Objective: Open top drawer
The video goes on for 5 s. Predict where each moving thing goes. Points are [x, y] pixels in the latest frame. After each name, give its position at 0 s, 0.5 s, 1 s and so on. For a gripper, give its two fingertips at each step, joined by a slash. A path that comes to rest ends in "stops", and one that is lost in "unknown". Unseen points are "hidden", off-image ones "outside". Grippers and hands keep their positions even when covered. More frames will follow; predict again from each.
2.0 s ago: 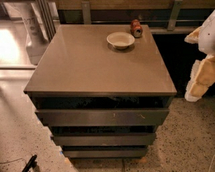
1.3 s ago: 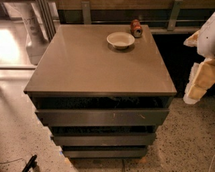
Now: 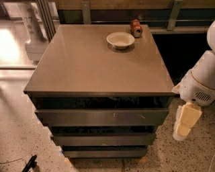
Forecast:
robot gripper: [172, 91]/[178, 139] [168, 96]/[175, 143] [159, 95]/[163, 138] [159, 95]/[165, 138] [158, 96]/[164, 139] [157, 99]/[163, 140] [156, 102]/[164, 142] [154, 106]/[163, 145] [151, 107]/[159, 145] [147, 106]/[154, 142] [142, 105]/[149, 140]

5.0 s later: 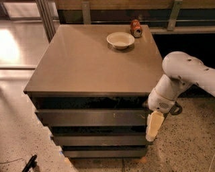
gray top drawer: [102, 115] [102, 117] [101, 118] [101, 120] [101, 122] [101, 124] [100, 127] [100, 129] [100, 130] [100, 132] [100, 133]
robot gripper: [142, 105]/[149, 140] [144, 107]/[152, 142] [146, 108]/[155, 145] [147, 111]/[158, 149] [146, 115]/[160, 156] [145, 120]/[162, 163] [145, 125]/[166, 171] [145, 127]/[167, 171] [145, 129]/[169, 171] [146, 132]/[172, 171] [147, 133]/[173, 171]

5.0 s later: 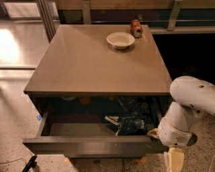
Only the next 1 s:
gray top drawer: [100, 133] [100, 135] [100, 137]
robot gripper: [147, 133]/[173, 171] [148, 137]/[176, 171] [150, 140]/[179, 171]

